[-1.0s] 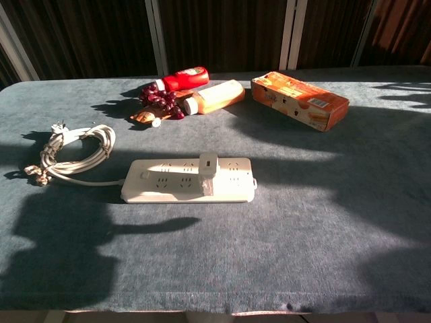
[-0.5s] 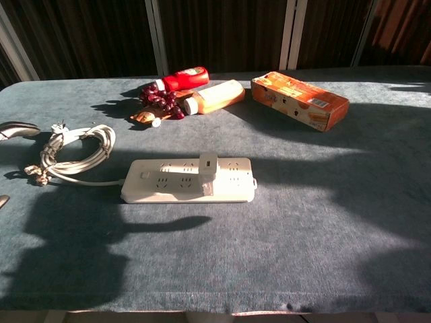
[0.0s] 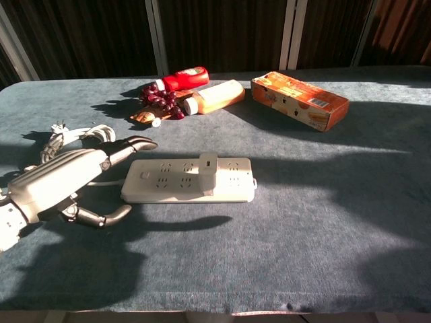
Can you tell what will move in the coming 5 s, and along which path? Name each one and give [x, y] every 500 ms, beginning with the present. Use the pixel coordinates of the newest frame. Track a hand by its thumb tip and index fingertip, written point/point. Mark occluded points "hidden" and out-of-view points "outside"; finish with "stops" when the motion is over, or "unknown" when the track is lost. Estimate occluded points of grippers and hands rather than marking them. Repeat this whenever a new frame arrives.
white USB charger: [208, 173] [208, 173] [209, 173] [212, 174] [213, 172] [213, 178] [214, 178] [214, 177] [212, 172] [188, 148] [92, 136]
left robot hand: [131, 207]/[158, 145] [188, 203]/[213, 144] [216, 198]/[239, 141] [223, 200]/[244, 145] [224, 194]/[242, 140] [223, 196]/[240, 157] [224, 196]/[241, 161] [224, 196]/[241, 161] [221, 191]/[238, 155] [200, 167]/[216, 129] [105, 155]/[121, 120]
right robot hand: outside outside outside outside outside outside [325, 199]/[275, 171] [299, 202]/[249, 181] [282, 208]/[234, 192] [295, 196]/[247, 177] [344, 145]/[295, 112]

